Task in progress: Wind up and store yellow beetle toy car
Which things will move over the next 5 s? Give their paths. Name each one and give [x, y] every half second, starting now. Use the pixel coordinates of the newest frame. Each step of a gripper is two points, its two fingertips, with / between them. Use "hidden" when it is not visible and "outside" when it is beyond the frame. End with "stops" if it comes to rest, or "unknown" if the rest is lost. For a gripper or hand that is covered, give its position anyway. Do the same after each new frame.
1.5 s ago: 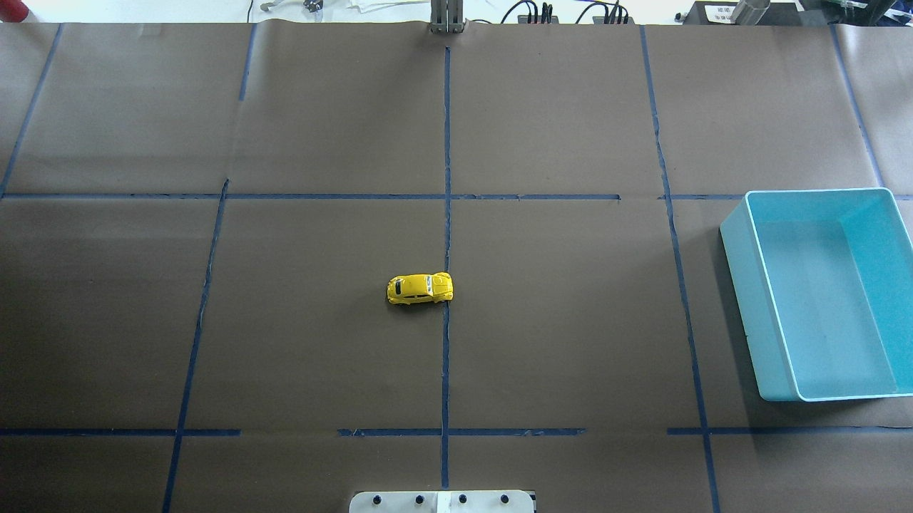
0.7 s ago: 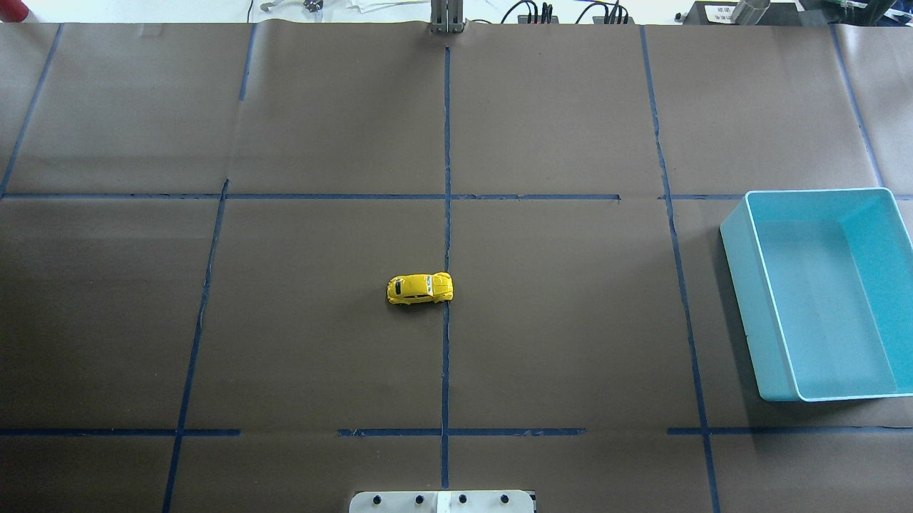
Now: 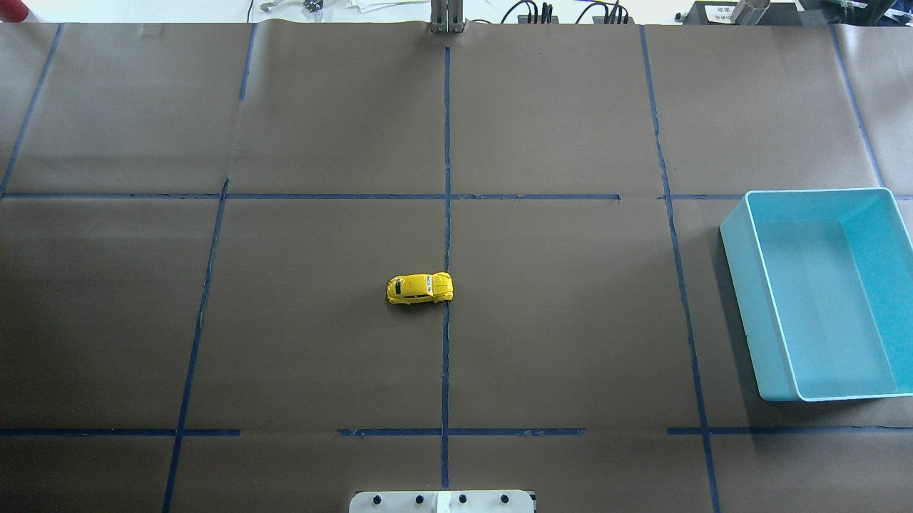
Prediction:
robot's left gripper: outside outside outside outside [5, 148]/[39, 186] [191, 168]/[210, 217] [324, 219]/[333, 274] [389, 244]/[391, 299] [407, 263]/[406, 316] [407, 262]/[407, 313] [414, 260]/[414, 308]

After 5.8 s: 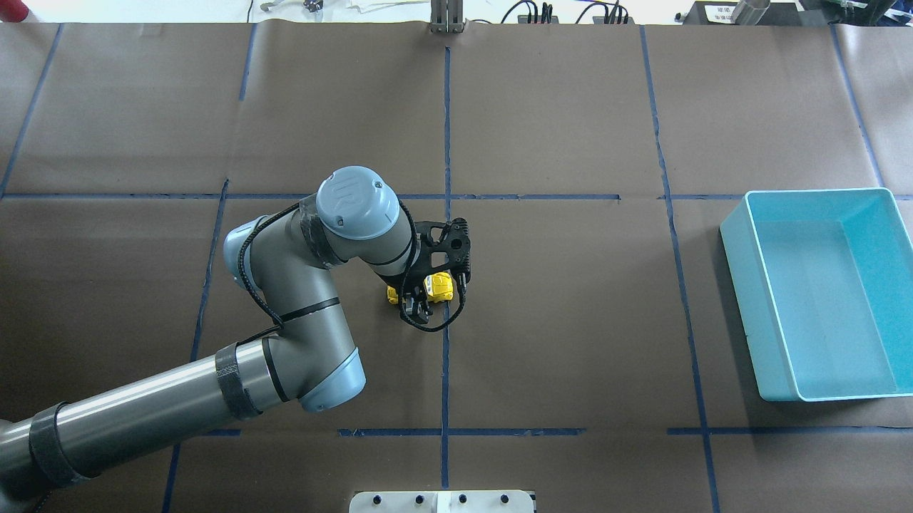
yellow beetle toy car: [421, 288] [422, 288] [429, 289] [449, 292] [466, 296] [462, 302] [451, 305] [433, 308] [415, 311] [400, 312] [389, 312]
robot's left gripper: [423, 272]/[423, 312] [423, 273]/[423, 305] [430, 275]/[430, 299] [457, 280]/[456, 305] [468, 287]/[466, 312] [465, 293]/[463, 318] [453, 296]/[452, 321] [437, 299]/[436, 324] [419, 301]/[418, 325] [404, 301]/[403, 326] [392, 300]/[390, 325]

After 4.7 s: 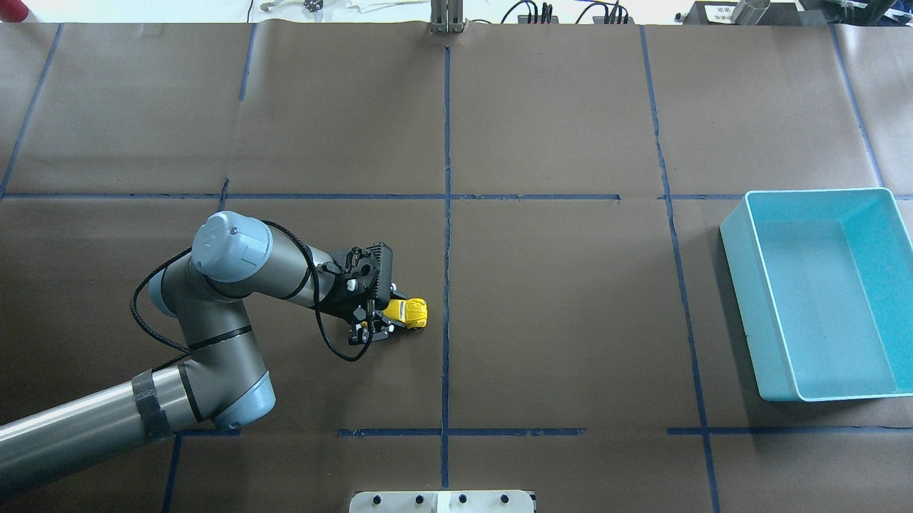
yellow beetle toy car: [395, 312] [387, 312] [390, 314] [457, 315] [557, 314] [657, 314] [690, 313] stops
robot's left gripper: [400, 301]/[398, 326] [387, 300]/[385, 325] [364, 296]/[361, 333] [323, 272]/[317, 324] [283, 257]/[278, 309] [210, 257]/[213, 308] [55, 222]/[80, 266] outside outside outside outside
robot's right gripper: outside outside outside outside outside outside outside outside outside [897, 176]/outside [824, 216]/[841, 176]

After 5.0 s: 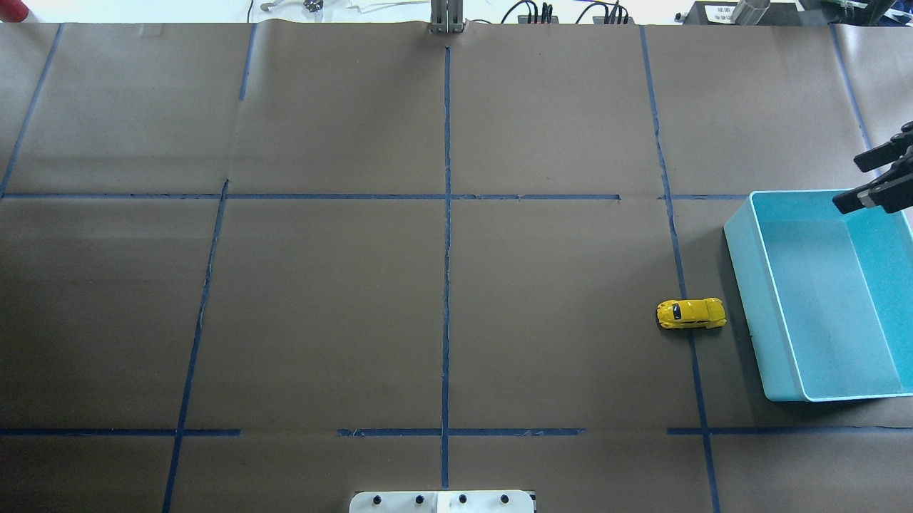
yellow beetle toy car: [690, 313] [690, 313] [690, 313] [690, 313] [690, 313] [690, 313] [690, 313] [690, 313] [690, 313] [703, 304] [721, 290]
robot's right gripper: [824, 216]/[841, 176] [763, 267]/[771, 212] [707, 324]/[709, 266] [712, 349]/[703, 291] [724, 346]/[709, 289] [711, 342]/[697, 288] [706, 341]/[692, 289] [707, 346]/[691, 295] [707, 351]/[691, 303] [698, 338]/[689, 307] [703, 318]/[695, 293]

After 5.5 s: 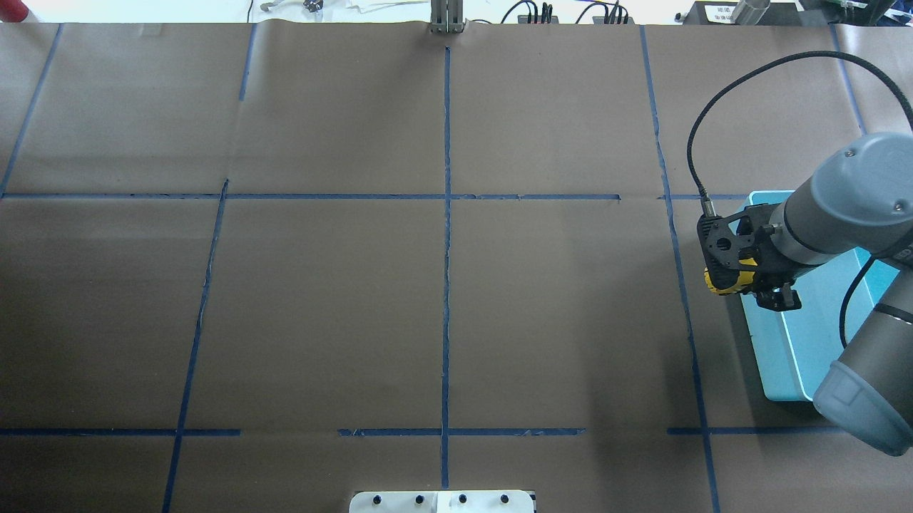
yellow beetle toy car: [739, 276] [806, 275] [834, 280] [849, 296] [841, 299] [832, 302] [822, 308] stops
robot's right gripper: [740, 295]/[732, 268] [806, 288]/[795, 260] [855, 297]/[843, 270] [857, 310]/[846, 284] [854, 315]/[843, 290] [840, 316]/[830, 291] [841, 326]/[824, 286] [830, 319]/[810, 268] [865, 274]/[854, 221] outside outside

